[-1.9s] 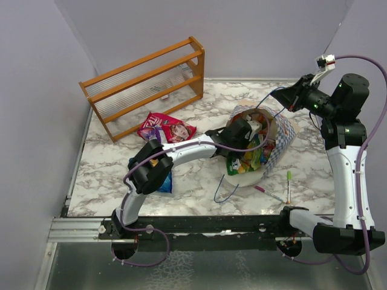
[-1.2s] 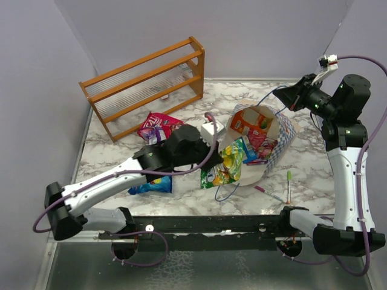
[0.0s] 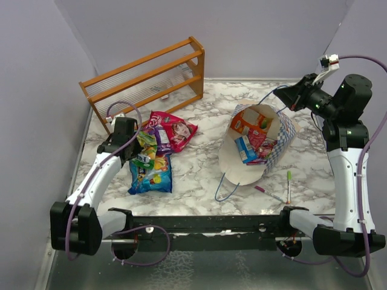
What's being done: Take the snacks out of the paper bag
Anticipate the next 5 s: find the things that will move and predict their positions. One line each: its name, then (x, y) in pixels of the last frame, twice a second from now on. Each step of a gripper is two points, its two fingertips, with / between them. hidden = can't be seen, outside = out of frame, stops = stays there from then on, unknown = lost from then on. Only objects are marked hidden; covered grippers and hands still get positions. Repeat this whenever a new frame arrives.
green and yellow candy bag: (144, 150) (144, 150) (141, 151) (137, 150) (136, 149) (134, 147) stops
small blue snack packet: (246, 149) (246, 149) (246, 149) (246, 149) (246, 149) hidden hidden hidden hidden hidden (249, 167)
left gripper: (141, 147)/(138, 150) (145, 142)/(140, 151) (142, 124)/(154, 144) (195, 142)/(212, 160) (243, 149)/(257, 161) (254, 147)/(268, 159) (252, 143)/(267, 152) (248, 140)/(265, 147) (247, 144)/(259, 151) (251, 148)/(255, 153) (247, 168)/(247, 172)

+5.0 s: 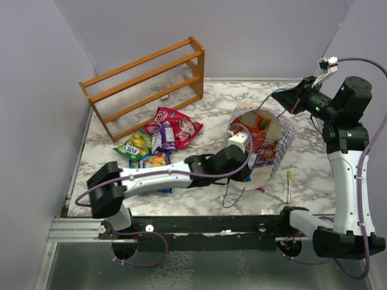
small blue snack packet: (249, 167) (217, 166) hidden hidden hidden (143, 149) stops
left gripper: (247, 168)/(247, 173) (216, 172)/(215, 176) (174, 161)/(178, 163) (146, 147)/(150, 150) (143, 137)/(148, 143) (150, 116)/(158, 136) (179, 135)/(194, 158) (219, 150)/(237, 170) (245, 151)/(264, 164) (248, 137)/(266, 151) (251, 131)/(268, 146)

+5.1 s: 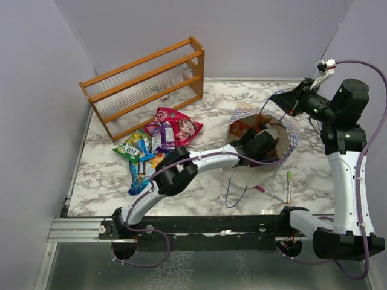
small red snack packet: hidden (248, 134) (250, 142) (232, 154) (211, 157) hidden hidden (122, 141) stops
left gripper: (252, 129)/(268, 145) (255, 135)/(261, 144) (253, 143)/(256, 147) (229, 156)/(230, 160) (191, 155)/(192, 158) (135, 131)/(138, 134) (134, 131)/(138, 135) (158, 125)/(168, 140) (205, 140)/(222, 157) (241, 155)/(262, 166) (250, 144)/(271, 152)

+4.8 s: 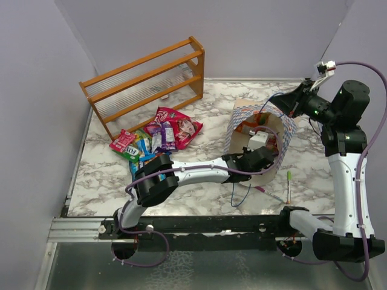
purple berry candy bag: (265, 146) hidden hidden hidden (256, 152) (245, 153) (204, 147) (153, 137) (131, 140) (137, 143) (142, 146)
left gripper: (249, 149)/(270, 157) (250, 136)/(273, 145) (250, 133)/(274, 141) (251, 135)/(265, 141) (251, 142)/(256, 146) (237, 151)/(239, 155) (198, 153)/(199, 156) (152, 145)/(156, 147) (135, 134)/(138, 139) (144, 123)/(150, 138) (152, 116)/(163, 138)

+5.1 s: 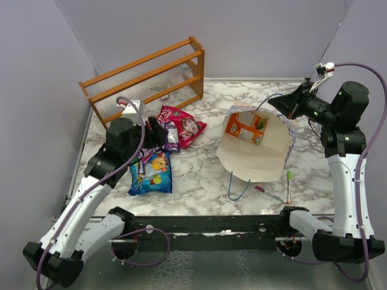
blue checkered paper bag: (256, 143) (255, 148) (253, 151) (254, 150) (255, 151) (256, 152) (253, 151) (249, 147) (252, 150) (253, 150) (248, 145)
left gripper: (152, 117)/(166, 138) (185, 140)/(199, 158) (218, 161)/(232, 176) (252, 164)/(264, 179) (249, 145)/(265, 158) (247, 129)/(268, 144) (244, 127)/(268, 141) (241, 128)/(258, 137) (242, 127)/(264, 137) (250, 130)/(279, 144) (245, 132)/(262, 142)
right gripper: (268, 99)/(270, 101) (262, 113)/(264, 115) (257, 125)/(258, 127) (259, 120)/(260, 123) stops

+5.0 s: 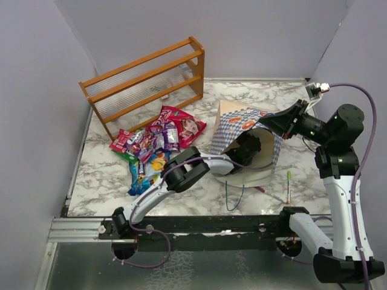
blue checkered paper bag: (247, 144) (248, 149) (246, 151) (244, 148) (238, 142) (247, 145) (251, 145) (255, 143) (258, 140) (264, 138) (264, 138)
orange snack bag: hidden (235, 139) (234, 137) hidden hidden (238, 141) (248, 163) (211, 151) (175, 137) (154, 138) (158, 147)
left gripper: (244, 132)/(260, 141) (239, 133)/(255, 145) (241, 131)/(259, 144) (243, 130)/(260, 136) (240, 131)/(249, 135) (241, 144)/(245, 148) (246, 164)/(247, 168) (212, 154)/(212, 158) (178, 140)/(178, 144) (161, 138)/(165, 140) (159, 142)/(172, 150)
right gripper: (258, 119)/(259, 121) (258, 116)/(259, 118) (258, 115)/(259, 117) (258, 120)/(259, 123) (258, 123)/(259, 126) (259, 116)/(260, 118) (262, 103)/(263, 105) (270, 94)/(272, 96) (281, 86)/(282, 89) (292, 91)/(292, 101) (298, 78)/(302, 107)

